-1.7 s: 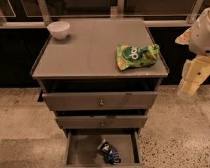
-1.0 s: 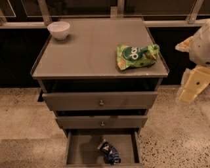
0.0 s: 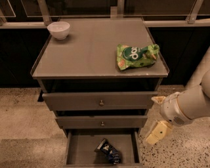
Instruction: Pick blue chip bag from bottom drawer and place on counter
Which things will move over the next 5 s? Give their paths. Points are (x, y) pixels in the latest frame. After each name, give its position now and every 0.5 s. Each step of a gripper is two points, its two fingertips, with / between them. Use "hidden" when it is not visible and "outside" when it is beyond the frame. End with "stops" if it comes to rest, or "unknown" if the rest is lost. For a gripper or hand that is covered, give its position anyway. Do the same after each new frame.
robot gripper: (146, 142)/(152, 98) (142, 151)/(150, 107) (136, 158)/(147, 116) (132, 162)/(146, 121) (131, 162)/(148, 125) (124, 161)/(143, 131) (120, 161)/(138, 135) (116, 163)/(134, 139) (109, 165)/(126, 144) (108, 166)/(125, 146) (106, 164)/(124, 146)

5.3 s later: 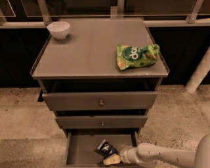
blue chip bag: (110, 152) (110, 152) (109, 152) (108, 152) (108, 152) (107, 153) (106, 154) (111, 147) (116, 141) (118, 136) (117, 136)
robot gripper: (104, 162)/(122, 146) (101, 161)/(118, 146) (100, 160)/(116, 147) (100, 160)/(114, 148) (101, 159)/(112, 149) (101, 159)/(110, 151) (102, 158)/(108, 153) (107, 151)/(113, 145) (112, 144)/(117, 138) (115, 139)/(120, 133) (114, 139)/(118, 133)

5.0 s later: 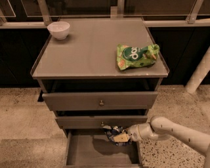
blue chip bag: (117, 136) (110, 132) (108, 133) (108, 131) (103, 122) (96, 110) (92, 100) (95, 90) (102, 72) (108, 60) (109, 52)
green chip bag: (137, 57) (137, 57) (137, 57) (137, 57) (137, 57) (137, 57) (137, 57) (137, 57) (137, 57) (140, 55) (144, 53)
robot gripper: (114, 139)/(118, 133) (105, 136)/(111, 129) (103, 137)/(109, 130) (103, 136)/(110, 128) (99, 128)/(106, 119) (94, 118)/(101, 107) (91, 110)/(98, 97) (92, 100)/(100, 88) (98, 83)/(106, 71) (103, 69)/(110, 59) (104, 59)/(112, 50)

